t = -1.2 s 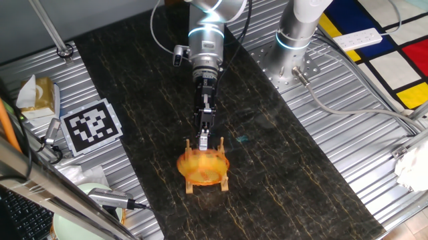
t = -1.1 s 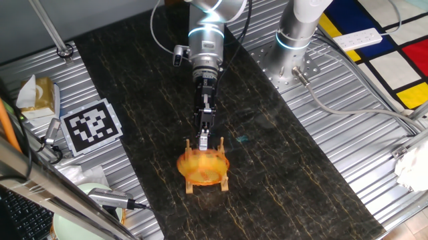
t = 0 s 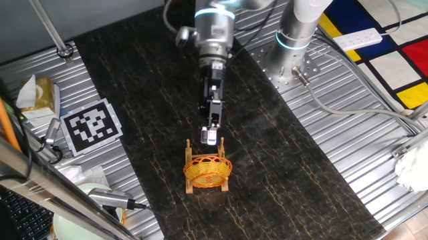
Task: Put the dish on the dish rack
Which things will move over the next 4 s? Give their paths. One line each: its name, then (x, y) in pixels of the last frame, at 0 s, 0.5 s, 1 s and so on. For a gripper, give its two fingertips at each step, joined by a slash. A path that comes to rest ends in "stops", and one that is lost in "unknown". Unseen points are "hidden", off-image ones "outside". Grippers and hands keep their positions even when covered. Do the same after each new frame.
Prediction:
gripper: (211, 141)/(205, 140) (212, 142)/(208, 138) (215, 124)/(215, 124) (216, 121)/(215, 121) (216, 119)/(215, 119) stops

